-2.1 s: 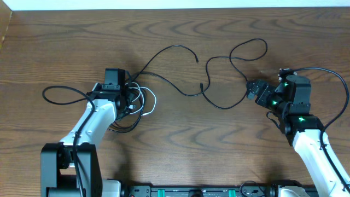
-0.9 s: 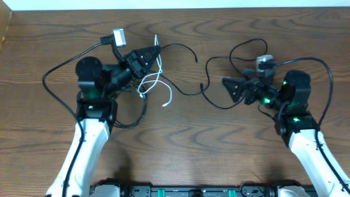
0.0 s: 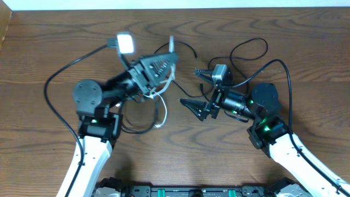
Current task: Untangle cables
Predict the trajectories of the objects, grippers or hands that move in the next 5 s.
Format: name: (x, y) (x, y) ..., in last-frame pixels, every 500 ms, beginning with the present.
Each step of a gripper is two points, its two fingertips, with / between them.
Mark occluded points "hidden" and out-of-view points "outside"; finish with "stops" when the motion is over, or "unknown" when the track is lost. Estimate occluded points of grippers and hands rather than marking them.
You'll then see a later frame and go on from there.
white cable: (162, 85) (177, 85) (191, 85) (197, 87) (205, 86) (213, 84) (221, 72) (240, 59) (258, 45) (236, 48) (204, 56)
thick black USB cable: (139, 109) (162, 117) (185, 124) (188, 124) (192, 124) (196, 124) (200, 120) (206, 117) (208, 118) stops
thin black cable: (211, 72) (215, 72) (220, 73) (221, 74) (222, 75) stops
robot's left gripper: (177, 55)/(177, 56) (207, 76)/(207, 76) (191, 63)/(192, 65) (173, 74)/(182, 73) (176, 88)/(186, 85) (183, 94)/(194, 92) (183, 94)/(193, 91) (182, 98)/(193, 94) (179, 99)/(194, 94) (175, 99)/(191, 92) (175, 99)/(191, 92)
robot's right gripper: (181, 100)/(193, 74) (182, 91)/(192, 75) (189, 78)/(189, 78) (196, 70)/(196, 70) (211, 59)/(211, 59) (219, 51)/(219, 51) (228, 45)/(228, 45) (269, 26)/(269, 26) (290, 7)/(290, 7) (248, 11)/(248, 11) (212, 23)/(212, 23)

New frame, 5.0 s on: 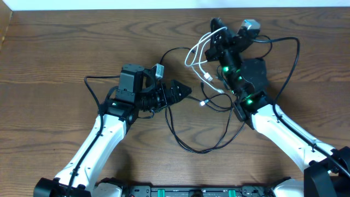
white cable: (204, 56) (248, 49) (291, 42) (323, 42) hidden hidden hidden hidden hidden hidden hidden
robot's right gripper: (212, 23)/(212, 23) (229, 9)/(229, 9) (302, 13)/(302, 13) outside outside outside outside outside outside (319, 61)/(340, 70) (239, 74)/(256, 73)

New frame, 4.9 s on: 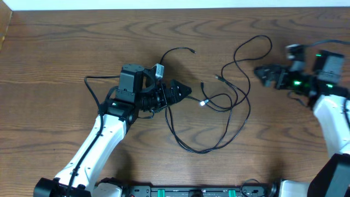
thick black USB cable: (209, 118) (209, 118) (209, 118) (209, 104) (211, 66) (220, 74) (219, 101) (223, 121) stops
thin black cable: (224, 76) (224, 76) (224, 76) (224, 75) (226, 70) (230, 72) (234, 74) (238, 76) stops
robot's right gripper: (252, 70)/(269, 71) (208, 98)/(228, 94) (224, 104)/(224, 104) (209, 67)/(209, 67) (228, 10)/(228, 10) (238, 10)/(238, 10) (254, 53)/(255, 54) (234, 72)/(262, 76) (218, 90)/(243, 88) (203, 118)/(224, 106) (203, 149)/(218, 133)

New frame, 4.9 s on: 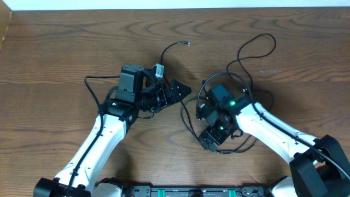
thick black USB cable: (224, 121) (224, 121) (224, 121) (224, 121) (224, 121) (222, 113) (219, 100) (220, 81) (227, 63) (229, 53) (223, 55)
thin black cable: (239, 76) (239, 76) (239, 76) (239, 76) (239, 76) (240, 73) (242, 70) (241, 69) (233, 73) (227, 76) (223, 79)
robot's left gripper: (175, 99)/(191, 92) (175, 99)/(191, 92) (175, 99)/(191, 92) (151, 92)/(174, 90) (143, 88)/(168, 90) (143, 88)/(167, 90) (143, 88)/(167, 90) (143, 88)/(167, 90) (143, 88)/(167, 90) (143, 88)/(167, 90) (154, 84)/(174, 77)
robot's right gripper: (203, 146)/(218, 130) (206, 146)/(212, 139) (208, 144)/(210, 141) (208, 147)/(211, 141) (204, 153)/(207, 147) (206, 153)/(207, 151) (210, 147)/(210, 147) (204, 43)/(204, 43) outside (245, 10)/(245, 10) (230, 15)/(230, 15)

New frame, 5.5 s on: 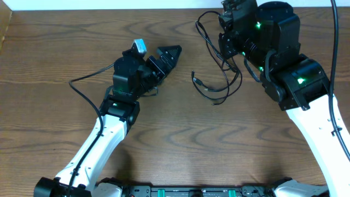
thick black USB cable: (218, 57) (214, 62) (211, 66) (208, 65) (208, 65) (211, 75) (209, 83) (204, 82) (193, 81) (182, 80) (183, 76)
thin black cable: (220, 81) (219, 82) (219, 82) (219, 79) (220, 72) (211, 80) (204, 84) (201, 85) (199, 86) (198, 87) (196, 88)
robot's left gripper: (170, 63)/(181, 48) (191, 60)/(198, 46) (192, 51)/(194, 45) (174, 66)/(175, 65) (111, 89)/(112, 89) (74, 103)/(74, 102) (69, 108)/(70, 107) (60, 122)/(60, 121) (66, 86)/(66, 85) (91, 58)/(91, 58) (97, 55)/(97, 55)
robot's right gripper: (220, 19)/(220, 19) (209, 24)/(209, 24) (201, 36)/(201, 36) (236, 29)/(236, 29) (333, 25)/(333, 25) outside outside outside (322, 33)/(322, 33) (246, 46)/(263, 44) (201, 62)/(214, 48)

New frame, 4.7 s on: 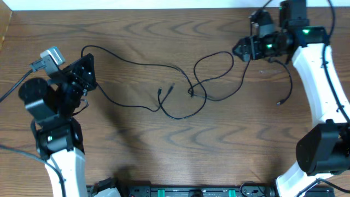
thick black USB cable: (178, 79) (187, 75) (200, 72) (200, 72) (198, 73) (196, 74) (194, 76) (194, 78) (199, 72) (213, 61) (221, 55)
thin black cable: (197, 88) (196, 88) (194, 89) (194, 89) (193, 90) (187, 93) (179, 99) (173, 106) stops
robot's left gripper: (91, 55)/(91, 55) (102, 57)/(102, 57) (110, 61)/(111, 61) (114, 62)/(115, 63) (97, 50)/(98, 50) (89, 45)/(90, 45) (79, 42)/(80, 41) (80, 42)/(80, 42) (79, 47)/(85, 40) (87, 52)/(93, 42) (98, 72)/(104, 56)
robot's right gripper: (231, 50)/(249, 45) (184, 70)/(193, 50) (166, 74)/(164, 47) (153, 84)/(147, 56) (138, 98)/(131, 72) (117, 116)/(110, 90) (110, 114)/(107, 101) (109, 107)/(109, 107) (112, 85)/(112, 85) (156, 51)/(156, 51) (176, 19)/(176, 19)

